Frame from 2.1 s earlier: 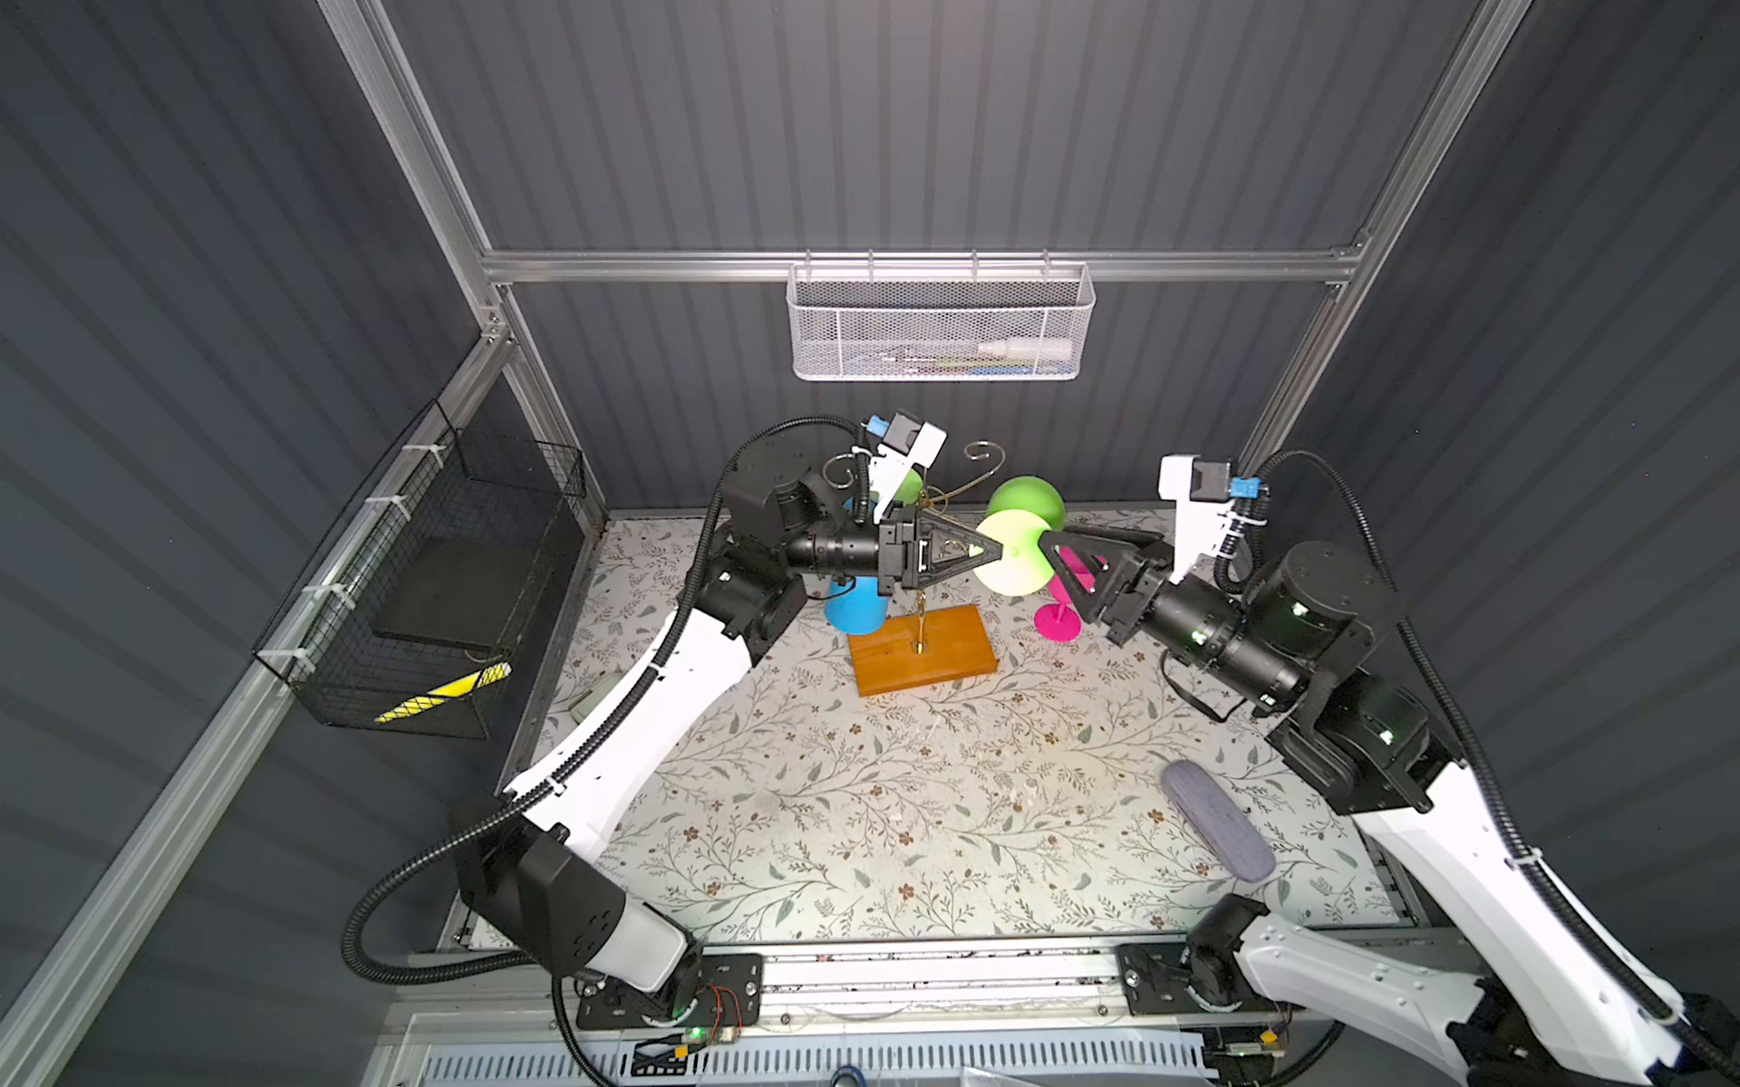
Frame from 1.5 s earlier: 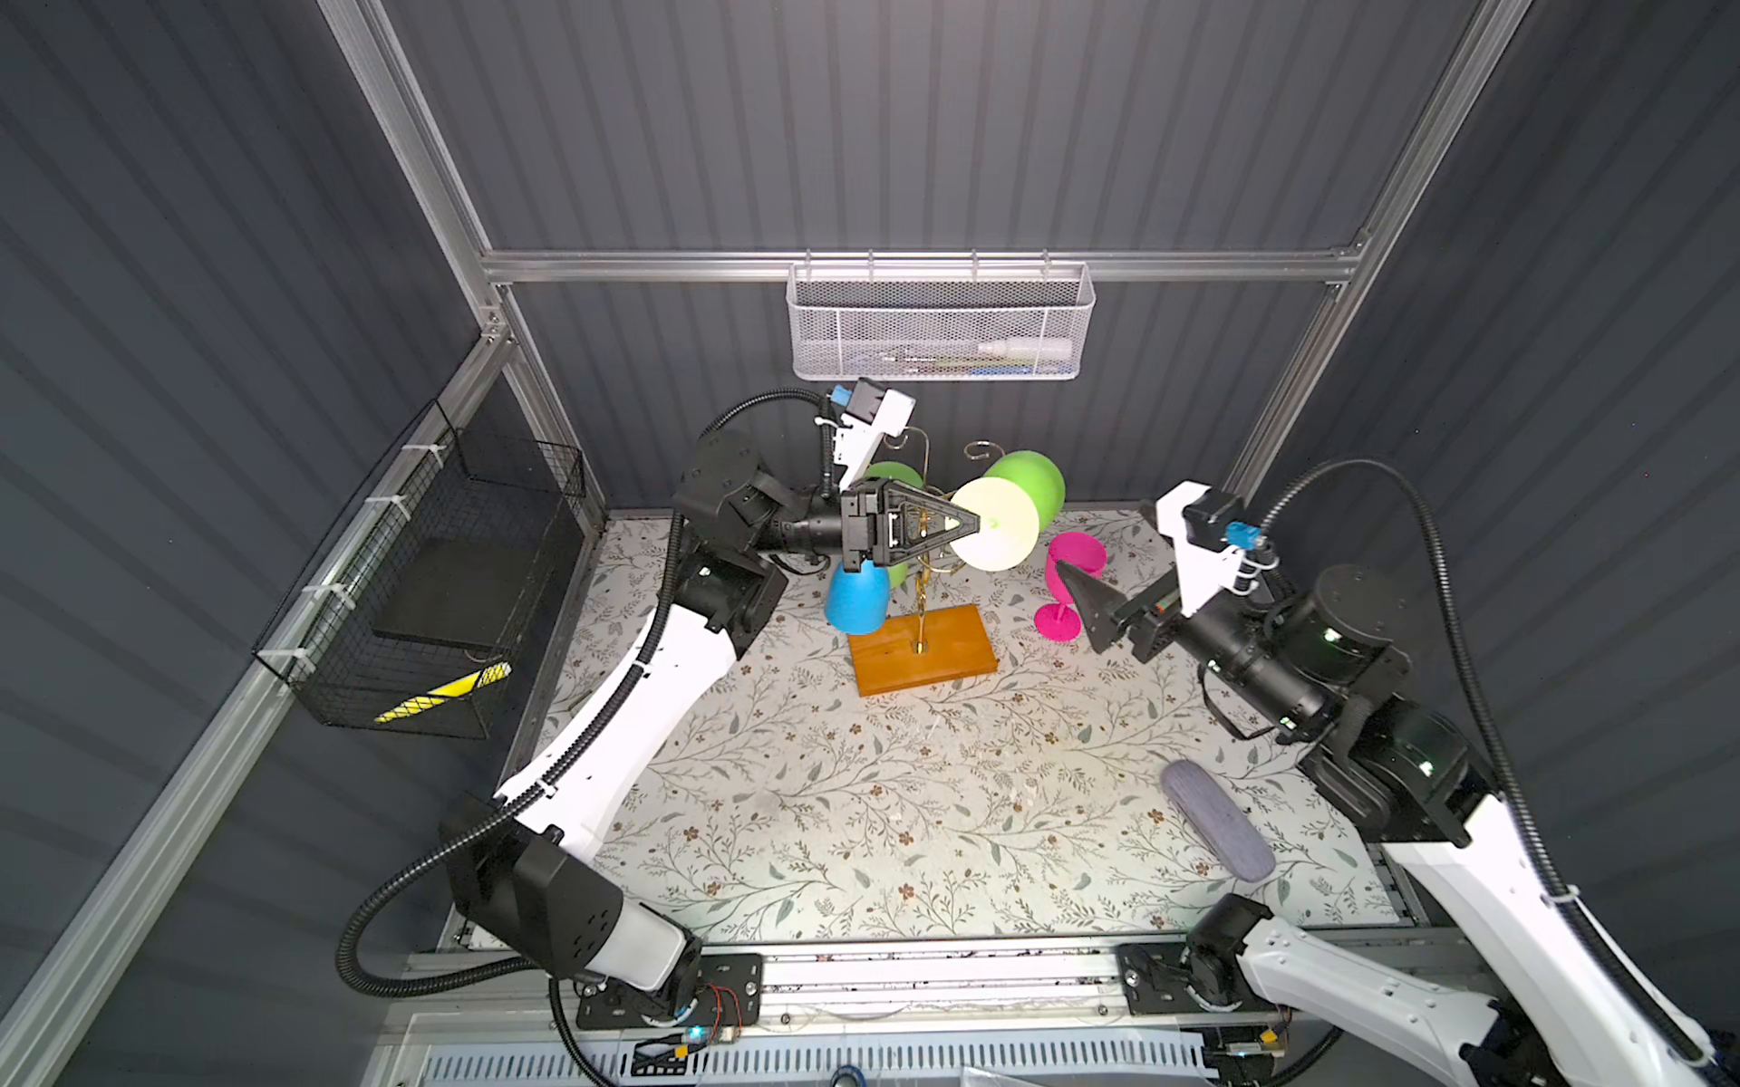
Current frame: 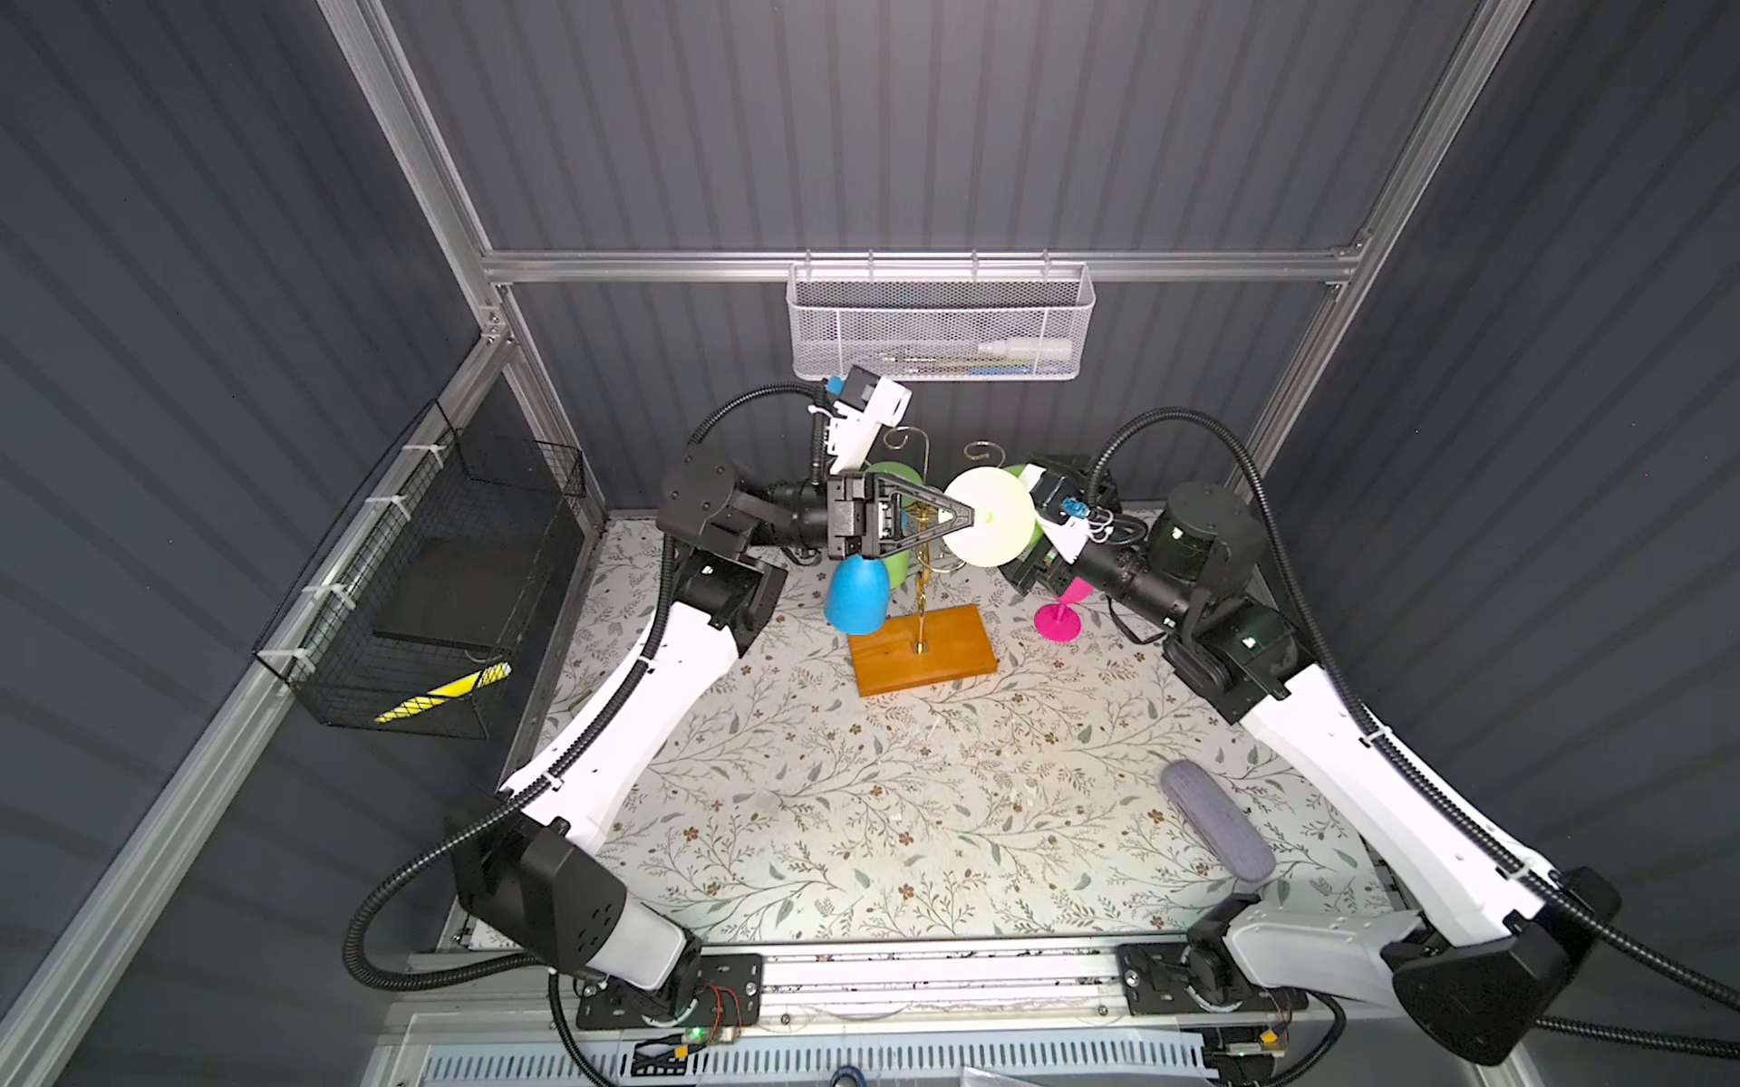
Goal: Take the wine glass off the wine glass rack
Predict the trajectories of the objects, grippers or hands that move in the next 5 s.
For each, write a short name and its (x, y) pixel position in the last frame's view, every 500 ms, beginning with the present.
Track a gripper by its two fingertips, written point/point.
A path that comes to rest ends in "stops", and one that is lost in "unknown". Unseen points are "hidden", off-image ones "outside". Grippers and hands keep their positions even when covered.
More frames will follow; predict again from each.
green plastic wine glass: (1009, 511) (1017, 519) (1017, 522) (1014, 522) (998, 505) (995, 505) (990, 501) (984, 495) stops
robot's left gripper: (971, 516)/(971, 516) (974, 519)/(974, 519) (974, 518)/(974, 518) (972, 516)/(972, 516) (969, 502)/(968, 501) (967, 500)/(967, 500) (963, 495)/(963, 494) (959, 490)/(958, 489) (956, 485)/(955, 484) stops

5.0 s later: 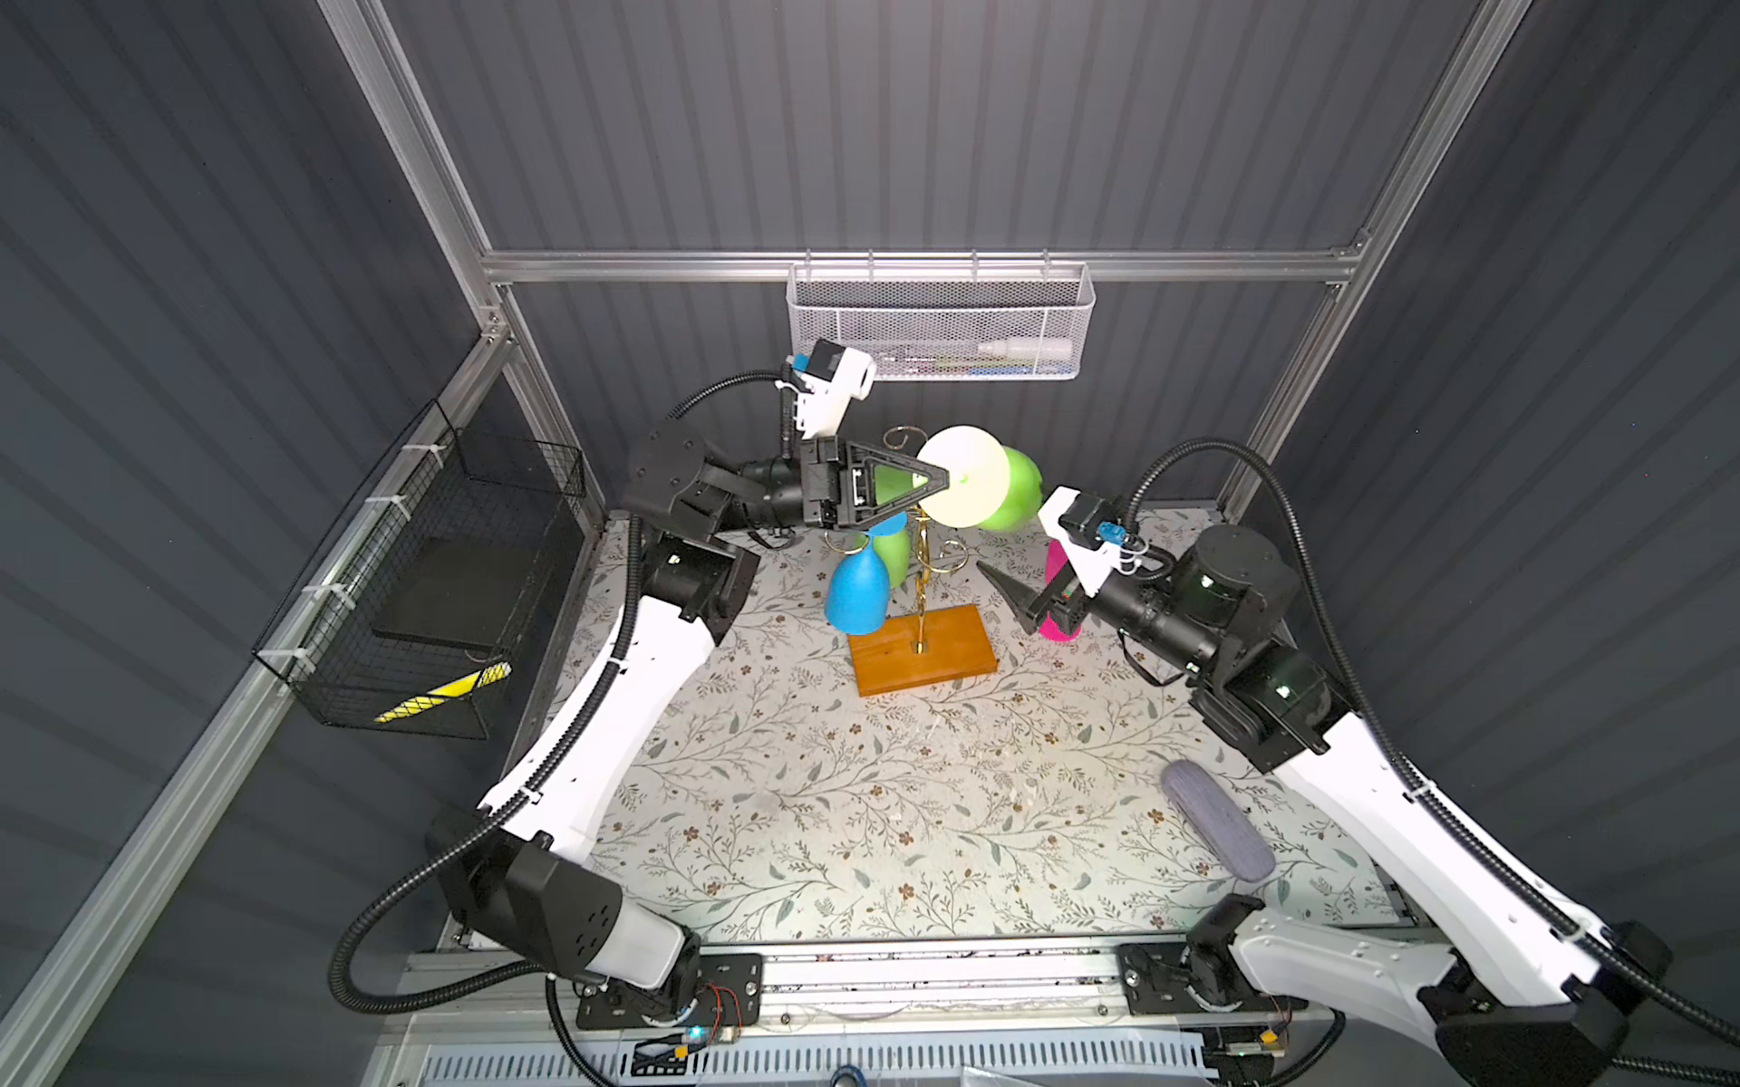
green plastic wine glass: (982, 481) (976, 476) (971, 476) (969, 476) (972, 478) (986, 484) (1023, 505) (1025, 536) (997, 560) (1002, 558) (968, 524)
robot's left gripper: (945, 478)/(945, 478) (938, 475)/(938, 474) (937, 473)/(937, 473) (936, 473)/(936, 472) (937, 473)/(936, 473) (943, 472)/(937, 467) (887, 466)/(909, 493) (922, 466)/(947, 514) (949, 467)/(969, 514) (956, 494)/(957, 497) (884, 476)/(885, 478)
robot's right gripper: (983, 560)/(1044, 488) (988, 568)/(1052, 498) (963, 534)/(1027, 462) (954, 518)/(1019, 446) (945, 514)/(1000, 449) (956, 527)/(1002, 473) (1000, 564)/(1045, 519) (1004, 603)/(1045, 564) (980, 623)/(1016, 586) (975, 630)/(1026, 580) (1036, 612)/(1089, 560)

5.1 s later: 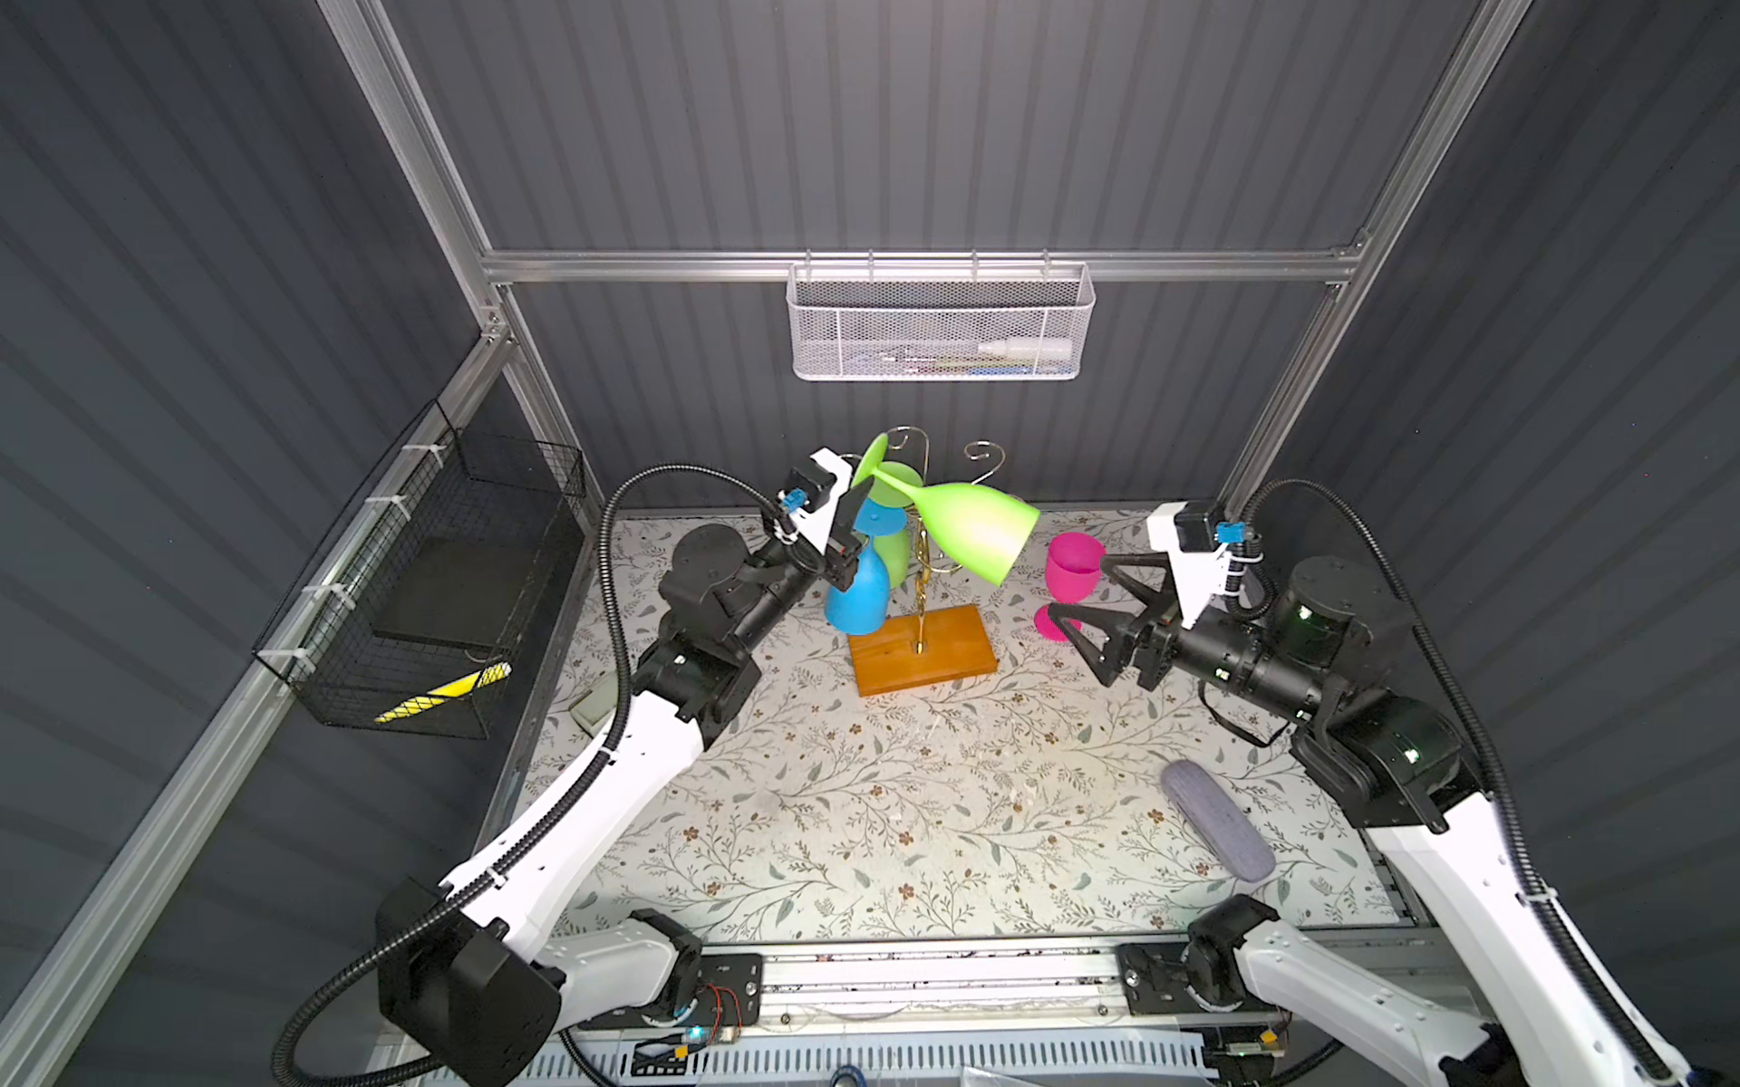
green plastic wine glass: (960, 516) (957, 514) (989, 501) (1045, 471) (1156, 498) (1148, 552) (1136, 569) (1125, 582) (1115, 594) stops
pink plastic wine glass: (1069, 582) (1069, 582) (1069, 582) (1069, 582) (1069, 582) (1030, 540) (1011, 519) stops
robot's left gripper: (866, 477)/(868, 478) (863, 479)/(865, 481) (874, 486)/(876, 488) (841, 467)/(888, 493) (728, 470)/(806, 478) (697, 506)/(776, 505) (695, 514)/(774, 513) (705, 518)/(782, 516) (726, 500)/(784, 494) (806, 493)/(840, 489) (824, 511)/(852, 506)
robot's right gripper: (1049, 609)/(1099, 562) (1040, 564)/(1078, 536) (1024, 512)/(1040, 502) (1084, 488)/(1084, 488) (1234, 488)/(1234, 488) (1185, 549)/(1186, 549) (1184, 552)/(1184, 552) (1155, 577)/(1159, 577) (1135, 565)/(1166, 565) (1143, 528)/(1191, 533) (1133, 544)/(1182, 549)

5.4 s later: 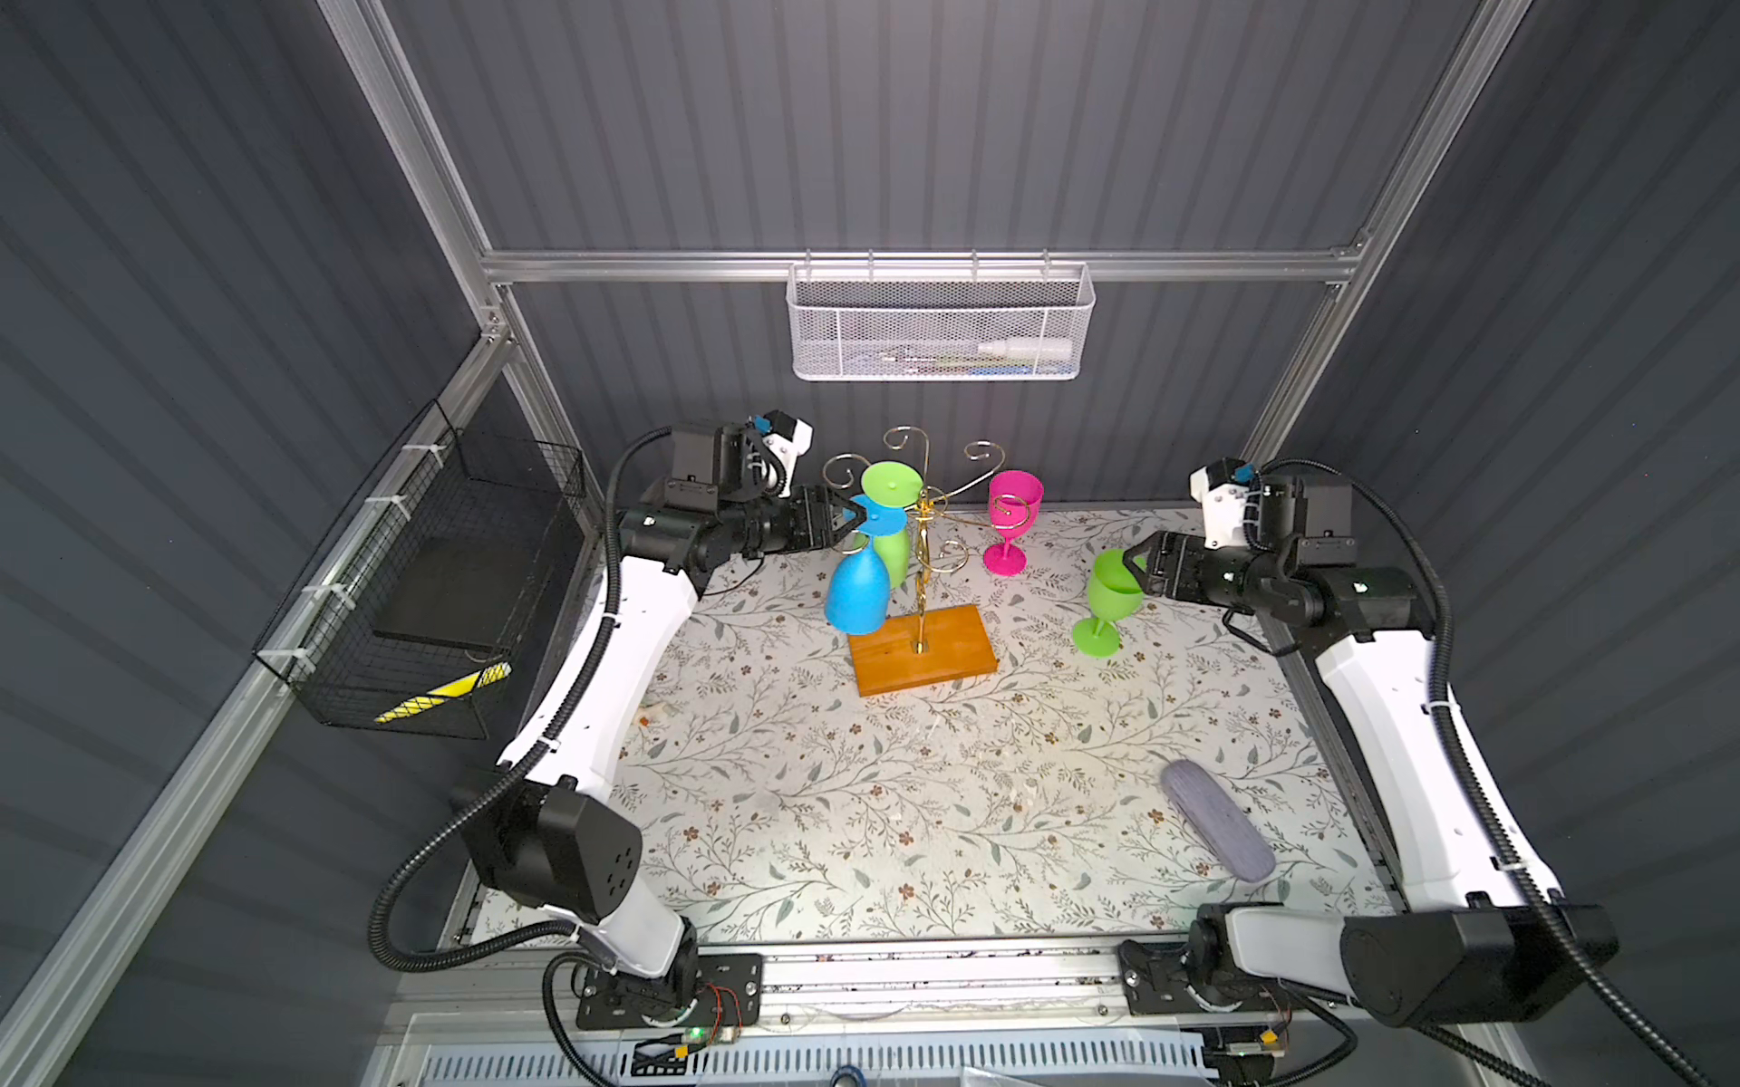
green plastic wine glass: (886, 527) (886, 527) (886, 527) (886, 527) (886, 527) (886, 527) (886, 527) (886, 527) (880, 516) (873, 495) (892, 527)
robot's left gripper: (838, 520)/(865, 515) (846, 522)/(864, 519) (848, 523)/(865, 520) (841, 517)/(870, 513) (848, 500)/(874, 496) (857, 501)/(870, 499) (858, 503)/(867, 501) (856, 504)/(868, 502) (864, 506)/(869, 506) (876, 502)/(877, 502) (881, 504)/(882, 504)

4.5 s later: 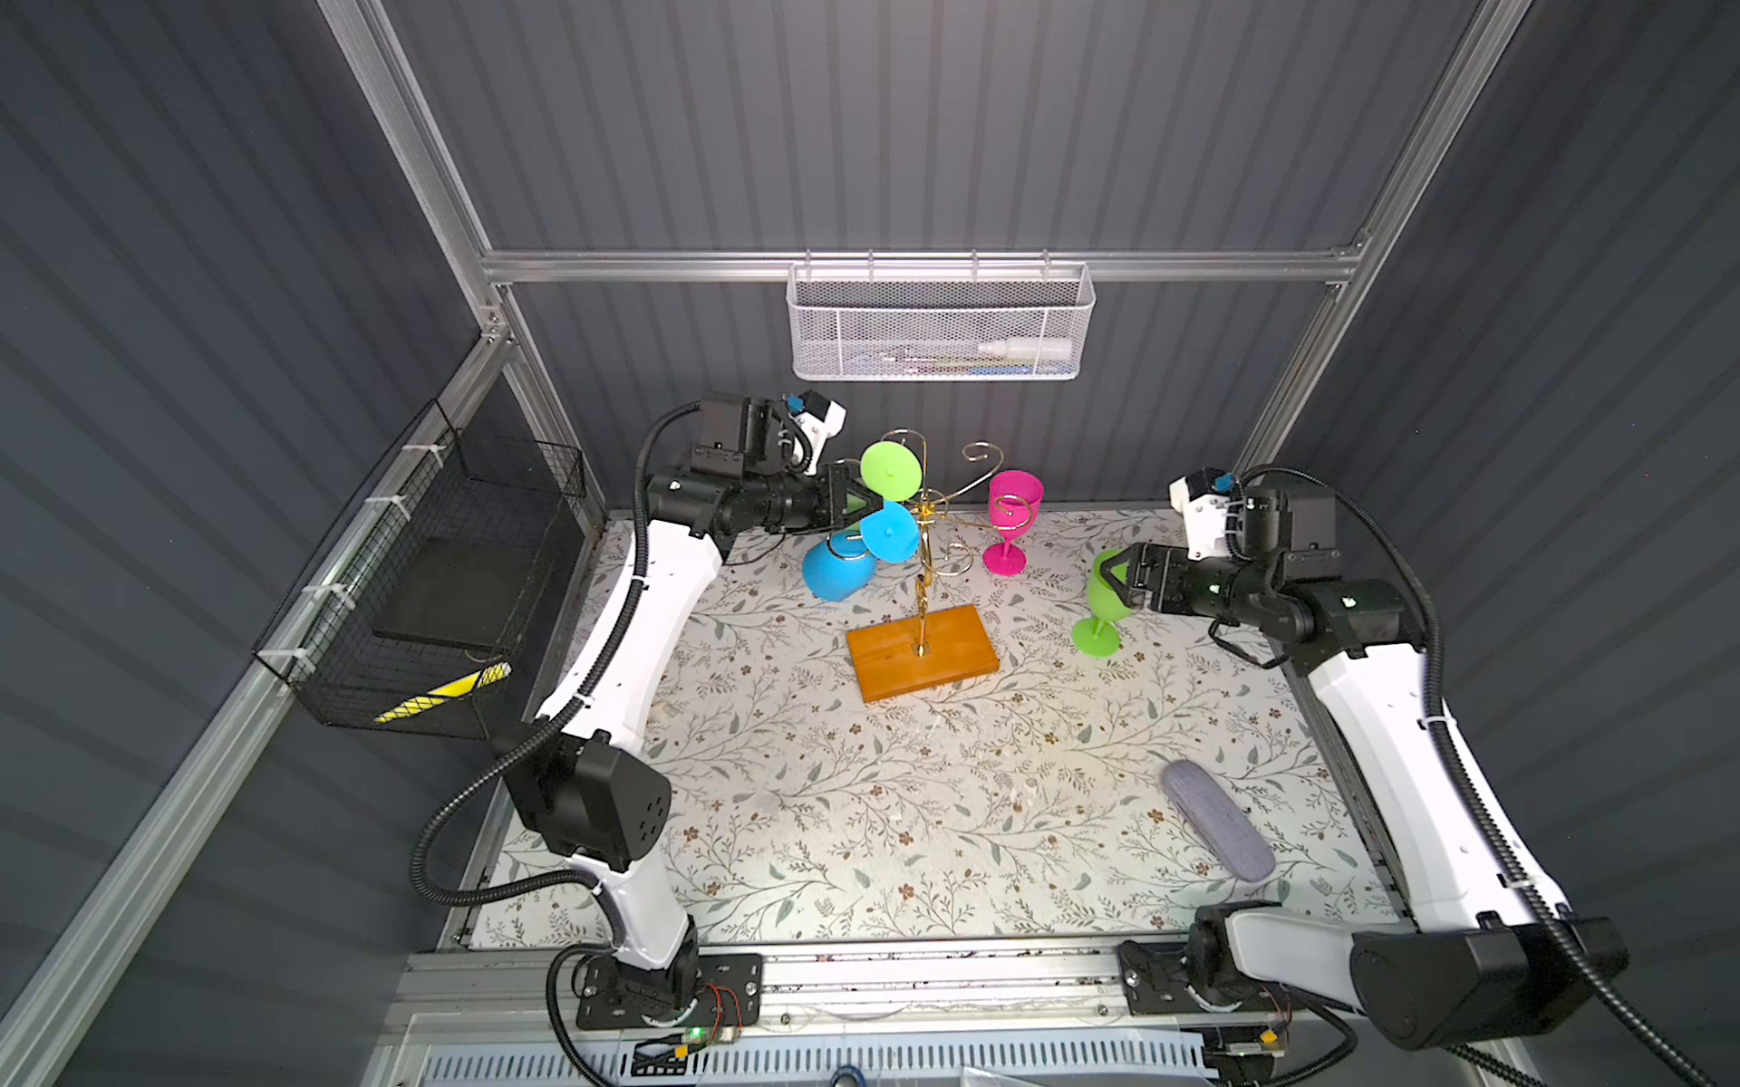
blue plastic wine glass: (859, 552) (862, 549) (867, 549) (876, 558) (880, 573) (883, 576) (886, 579) (887, 583) (888, 580) (889, 576) (922, 572)
green plastic wine glass: (873, 495) (892, 527) stops
robot's right gripper: (1103, 565)/(1157, 568) (1102, 566)/(1157, 569) (1102, 566)/(1156, 569) (1101, 566)/(1157, 570) (1102, 567)/(1157, 570) (1079, 582)/(1124, 571) (998, 649)/(1038, 596) (910, 639)/(951, 564) (878, 622)/(919, 546) (873, 616)/(907, 552) (880, 617)/(913, 562)

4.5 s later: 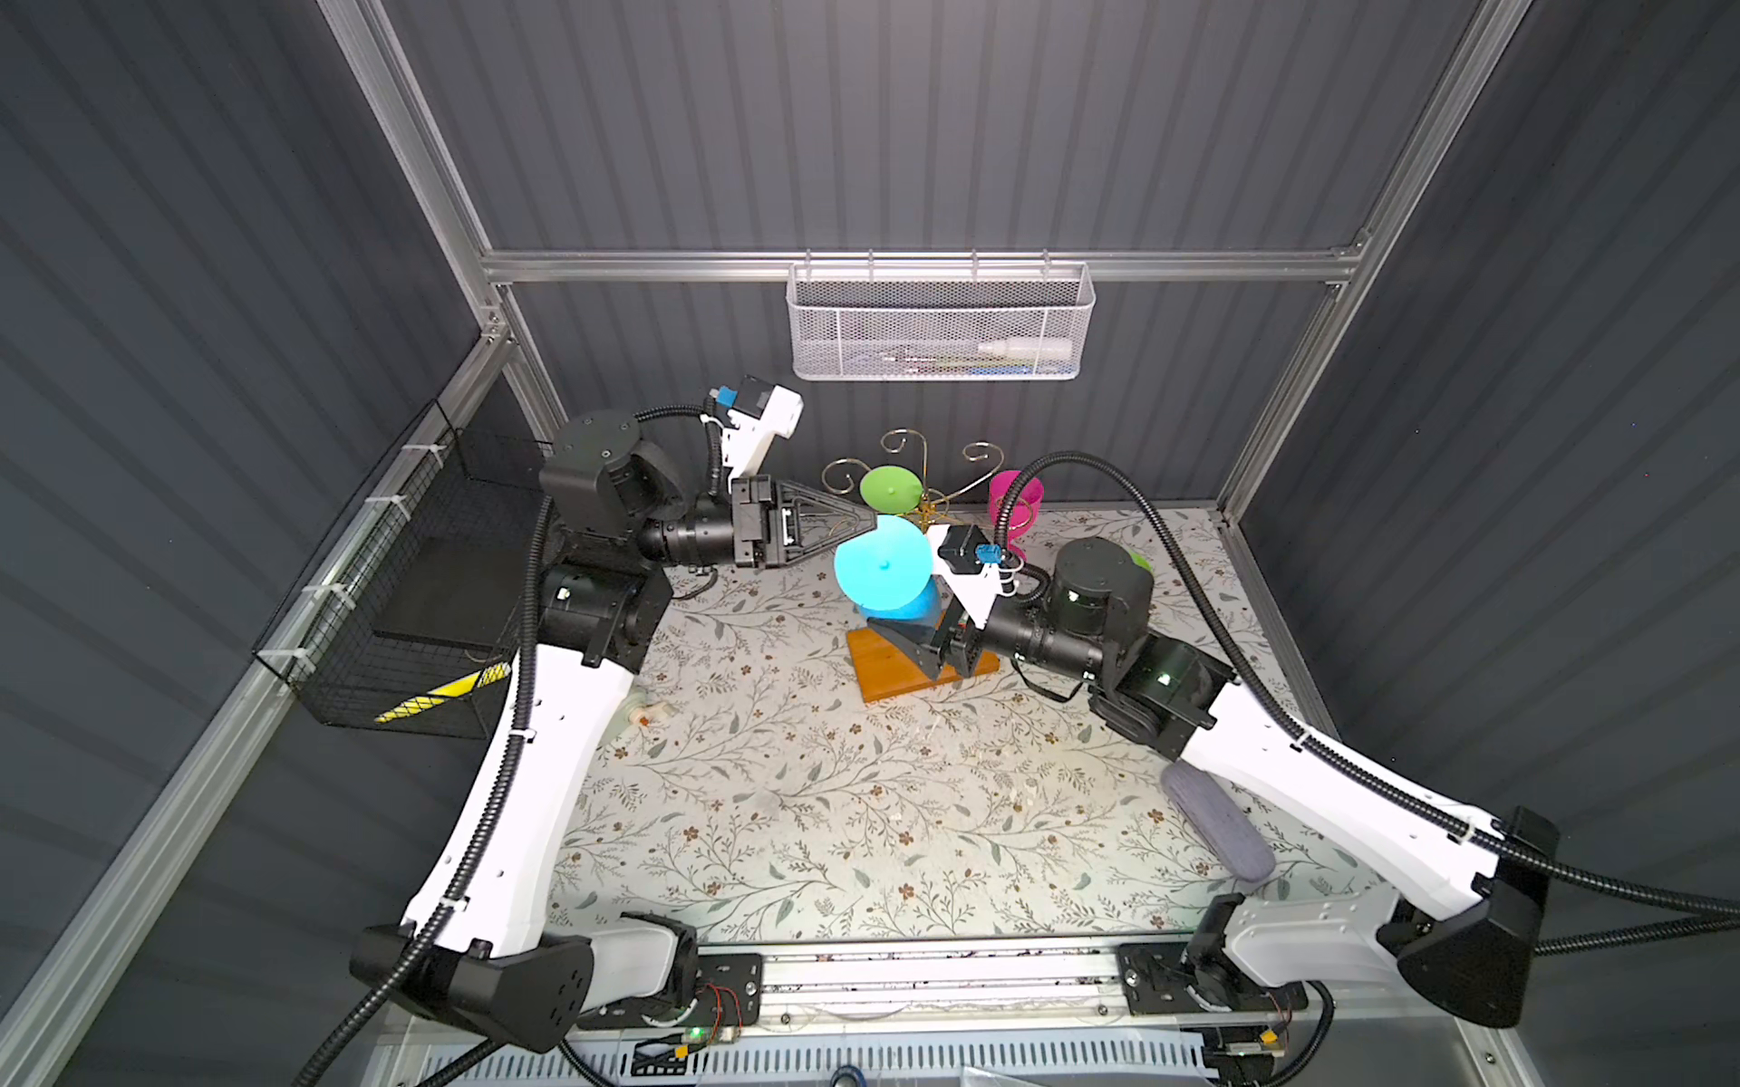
blue plastic wine glass: (889, 576) (922, 572) (955, 568) (979, 573) (961, 590) (953, 586) (950, 553) (938, 527) (935, 524) (941, 503) (1110, 467)
robot's left gripper: (873, 520)/(873, 520) (873, 507)/(873, 505) (819, 490)/(848, 526) (856, 457)/(882, 506) (899, 471)/(915, 518) (911, 499)/(911, 502) (873, 493)/(875, 495) (843, 486)/(845, 488) (843, 485)/(845, 486) (834, 476)/(852, 488) (785, 457)/(840, 480)
robot's right gripper: (873, 616)/(907, 552) (880, 617)/(913, 562) (943, 586)/(981, 546) (953, 607)/(990, 578) (932, 622)/(965, 595) (926, 620)/(958, 596) (1011, 597)/(1046, 572) (1062, 571)/(1095, 551) (999, 523)/(1025, 514) (995, 509)/(996, 509) (1129, 482)/(1129, 482)

